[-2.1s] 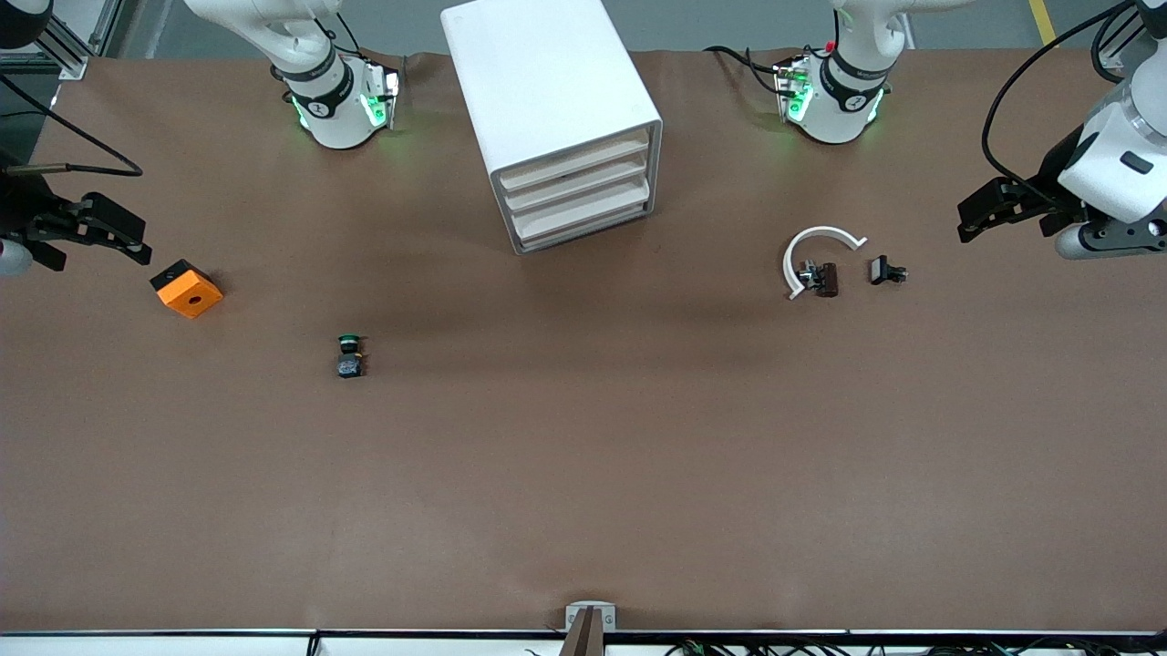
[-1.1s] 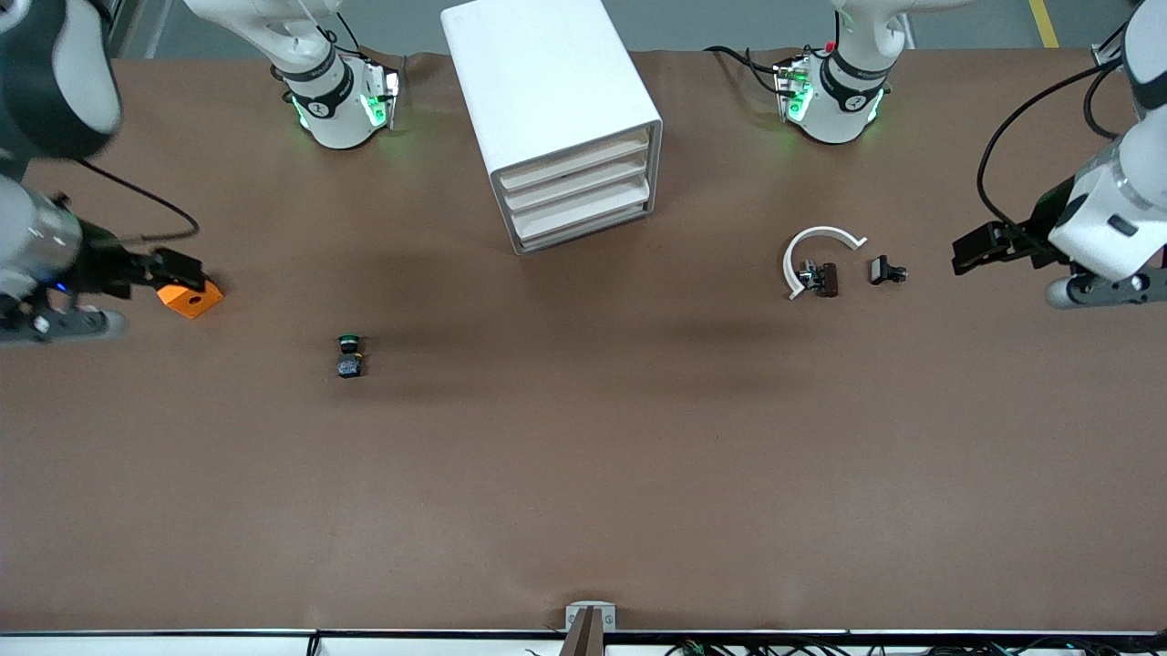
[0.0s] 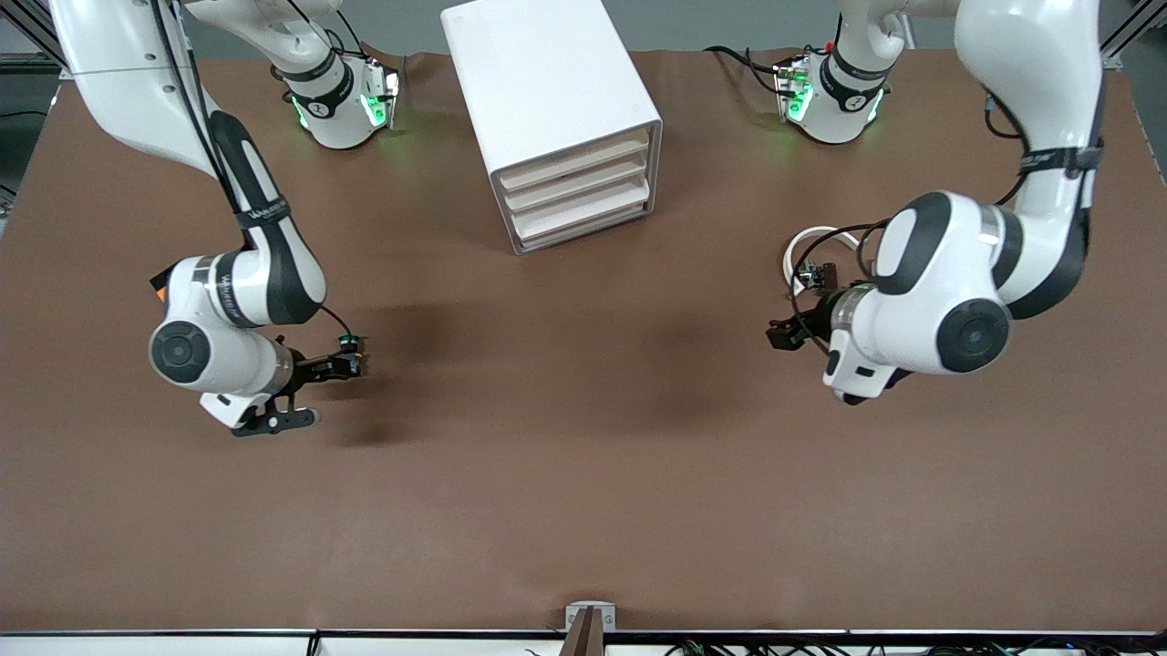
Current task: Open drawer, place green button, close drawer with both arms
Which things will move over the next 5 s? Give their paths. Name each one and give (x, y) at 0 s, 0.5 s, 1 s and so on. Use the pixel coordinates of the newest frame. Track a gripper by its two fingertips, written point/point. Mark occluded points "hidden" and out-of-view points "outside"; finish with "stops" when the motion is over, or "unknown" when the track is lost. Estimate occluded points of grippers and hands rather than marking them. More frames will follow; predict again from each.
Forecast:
green push button: (350, 355) (350, 355) (350, 355) (349, 355) (342, 352) (351, 335) (388, 308) (426, 282) hidden hidden (552, 248)
white drawer: (574, 190) (574, 190) (574, 190) (574, 190) (574, 190) (574, 190) (574, 190) (574, 190) (574, 190) (580, 202) (590, 230)
robot's left gripper: (772, 324)/(820, 295) (698, 322)/(734, 284) (663, 324)/(671, 277) (632, 296)/(635, 252) (612, 258)/(608, 219) (596, 239)/(590, 201) (579, 224)/(578, 194) (578, 219)/(577, 196) (577, 208)/(577, 201) (588, 229)/(588, 222) (601, 267)/(600, 258)
robot's right gripper: (294, 382)/(342, 374) (313, 376)/(360, 367) (321, 371)/(363, 363) (336, 368)/(357, 365) (326, 369)/(347, 365) (329, 353)/(352, 352) (345, 326)/(369, 330) (397, 290)/(421, 299) (451, 264)/(472, 277) (497, 253)/(515, 269) (521, 247)/(538, 264)

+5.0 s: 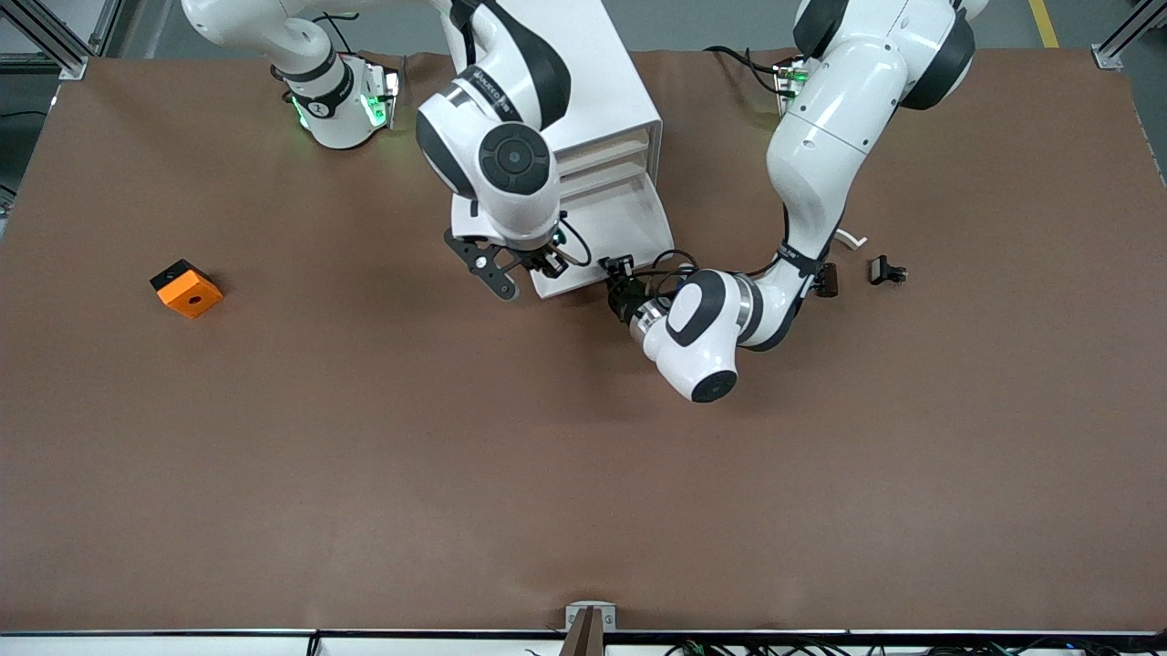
green push button: (552, 248) (589, 233) (598, 234) (605, 235) (604, 238) (602, 239) (602, 239) (602, 239) (602, 239) (596, 231) hidden
white drawer: (591, 231) (593, 239) (593, 239) (593, 239) (593, 239) (593, 239) (593, 239) (593, 239) (593, 239) (588, 225) (578, 197)
robot's left gripper: (601, 268)/(600, 259) (607, 306)/(605, 273) (653, 359)/(649, 312) (714, 395)/(711, 339) (767, 400)/(787, 342) (799, 388)/(849, 355) (718, 378)/(768, 359) (666, 352)/(714, 339) (617, 318)/(663, 305) (578, 282)/(622, 268) (564, 245)/(608, 233)
robot's right gripper: (523, 247)/(540, 263) (565, 230)/(580, 247) (588, 235)/(602, 250) (587, 233)/(601, 248) (587, 236)/(602, 252) (581, 222)/(613, 257) (532, 192)/(568, 237) (395, 168)/(451, 204) (224, 196)/(290, 208) (98, 241)/(165, 243) (81, 240)/(154, 242)

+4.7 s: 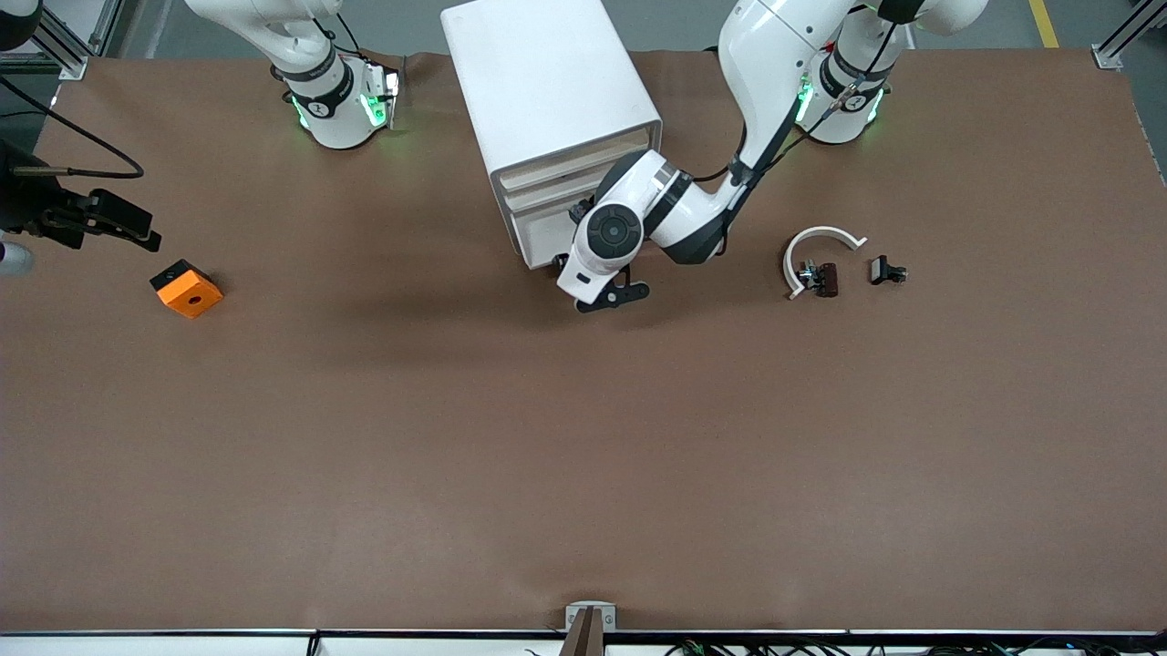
robot's left gripper: (567, 263)/(611, 251) (558, 230)/(602, 217) (553, 223)/(596, 209) (585, 291)/(629, 270) (658, 349)/(705, 327) (743, 386)/(792, 357) (914, 333)/(975, 308) (958, 288)/(1030, 274) (944, 282)/(1017, 270) (954, 272)/(1028, 263) (987, 265)/(1064, 258)
robot's right gripper: (84, 241)/(155, 244) (73, 239)/(147, 241) (62, 237)/(137, 240) stops

